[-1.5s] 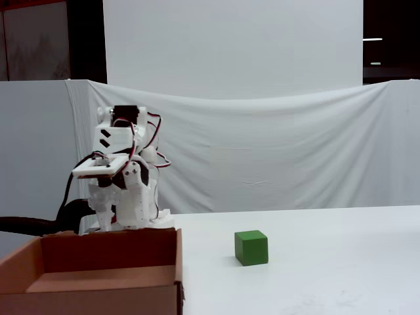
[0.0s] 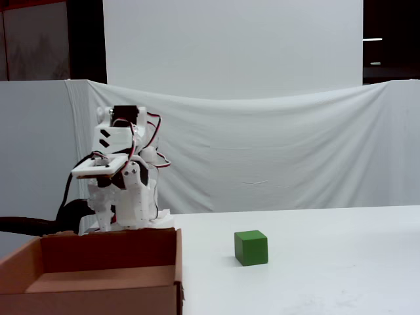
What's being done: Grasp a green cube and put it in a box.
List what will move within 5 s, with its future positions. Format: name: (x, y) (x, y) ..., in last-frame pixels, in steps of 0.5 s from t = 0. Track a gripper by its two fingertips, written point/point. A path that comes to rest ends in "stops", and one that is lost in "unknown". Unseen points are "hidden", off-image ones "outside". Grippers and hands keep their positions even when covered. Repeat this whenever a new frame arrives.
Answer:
green cube: (251, 248) (251, 248) (251, 248) (251, 248) (251, 248) (251, 248) (249, 248) (249, 248) (245, 243) (185, 237) (125, 231)
white robot gripper: (108, 239)/(144, 235) (141, 225)/(182, 219) (174, 211)/(220, 203) (207, 198)/(259, 186) (230, 237)/(278, 224) (230, 257)/(269, 249) (234, 258)/(268, 251) (235, 257)/(266, 251) (230, 252)/(261, 246) (168, 245)/(203, 242) (106, 238)/(145, 238)

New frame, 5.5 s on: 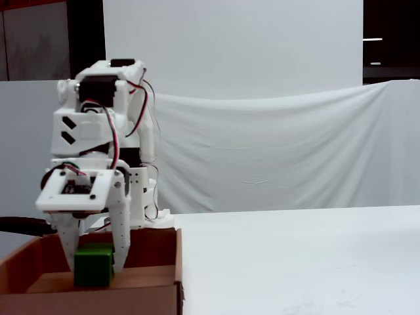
green cube: (94, 265) (104, 276) stops
white robot gripper: (73, 272)/(117, 272) (85, 282)/(129, 285) (89, 210)/(130, 211) (98, 220)/(130, 223) (101, 236)/(129, 238) (97, 238)/(126, 240) (97, 238)/(126, 241) (100, 238)/(133, 238) (101, 238)/(138, 237) stops

